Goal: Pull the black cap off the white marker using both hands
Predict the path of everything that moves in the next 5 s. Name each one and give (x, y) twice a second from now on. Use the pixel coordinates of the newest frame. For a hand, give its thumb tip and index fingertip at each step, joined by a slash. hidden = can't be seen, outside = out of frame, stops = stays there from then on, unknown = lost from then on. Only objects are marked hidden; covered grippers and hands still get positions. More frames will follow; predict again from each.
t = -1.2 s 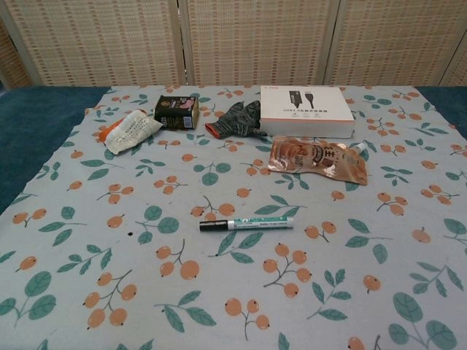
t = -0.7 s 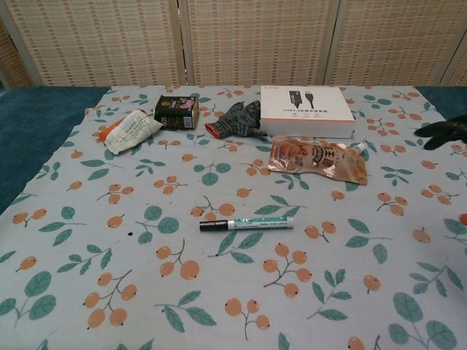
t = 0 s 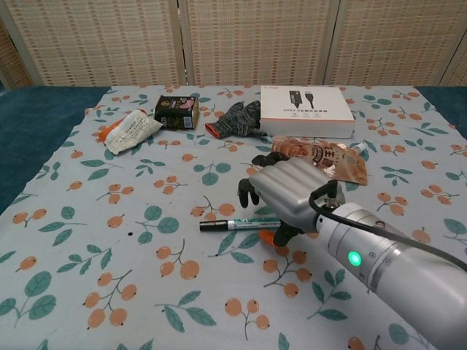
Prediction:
white marker with green label: (256, 223) (256, 224) (253, 229) (250, 224) (241, 202) (229, 189) (219, 185) (215, 191) (212, 189) (209, 184) (209, 184)
black marker cap: (214, 226) (213, 228) (212, 236) (207, 228) (195, 204) (183, 188) (173, 183) (169, 188) (166, 187) (168, 168) (166, 184)
left robot hand: outside outside outside outside (76, 191)/(93, 169) (105, 191)/(115, 174) (154, 192)/(151, 182) (163, 192)/(158, 184) (167, 192)/(159, 184) (166, 174)/(155, 171) (154, 164)/(154, 159)
right robot hand: (260, 233)/(244, 206) (261, 231)/(253, 216) (258, 235)/(251, 222) (255, 231)/(249, 217) (245, 210)/(240, 196) (233, 197)/(229, 183) (222, 193)/(218, 180) (218, 200)/(215, 186) (215, 197)/(212, 183) (214, 195)/(212, 180) (217, 193)/(215, 179)

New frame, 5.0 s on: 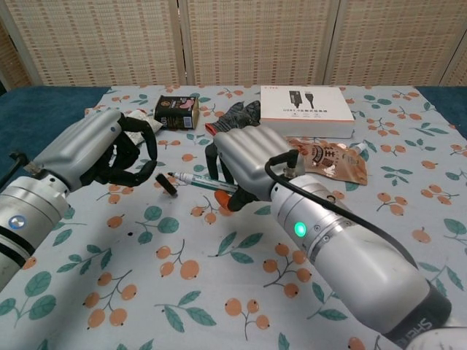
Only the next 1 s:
white marker with green label: (209, 184) (249, 208) (259, 210)
black marker cap: (166, 184) hidden (120, 171)
left robot hand: (154, 164)/(154, 159) (131, 176)/(131, 172) (63, 184)/(80, 144)
right robot hand: (217, 193)/(215, 179) (258, 218)/(253, 203) (308, 216)/(278, 154)

